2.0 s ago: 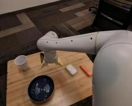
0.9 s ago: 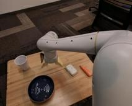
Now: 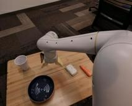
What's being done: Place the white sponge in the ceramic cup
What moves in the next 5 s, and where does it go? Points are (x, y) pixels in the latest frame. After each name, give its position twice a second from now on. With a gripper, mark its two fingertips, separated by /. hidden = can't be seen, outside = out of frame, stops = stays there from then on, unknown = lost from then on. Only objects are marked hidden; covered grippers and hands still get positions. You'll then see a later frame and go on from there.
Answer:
robot's right gripper: (45, 70)/(61, 68) (45, 70)/(61, 68) (45, 70)/(61, 68) (47, 70)/(63, 67) (55, 71)/(70, 67) (65, 76)/(75, 65) (66, 76)/(75, 65) (65, 73)/(75, 64) (63, 72)/(74, 64) (64, 73)/(74, 65) (64, 74)/(74, 66)

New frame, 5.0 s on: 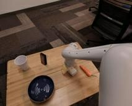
white sponge: (71, 70) (71, 70) (70, 67) (64, 56) (57, 46) (57, 46) (45, 41) (30, 44) (23, 46) (20, 48) (15, 54)
robot's right gripper: (64, 74)/(74, 66) (66, 71)/(72, 66) (67, 65)/(67, 65) (55, 52)/(55, 51) (51, 48)/(51, 47) (51, 47)/(51, 46) (39, 44)/(39, 43) (21, 50)/(21, 50) (18, 51)/(17, 50) (10, 52)/(9, 51) (6, 58)/(6, 58)

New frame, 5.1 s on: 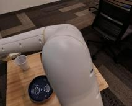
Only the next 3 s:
white sponge: (14, 55) (18, 57) (20, 57) (22, 57) (22, 57) stops
robot's right gripper: (7, 60)/(6, 59) (11, 62)/(10, 61) (12, 63)/(12, 62) (14, 64)/(13, 63) (15, 64)/(15, 63) (17, 67)/(13, 60) (19, 70)/(11, 57)

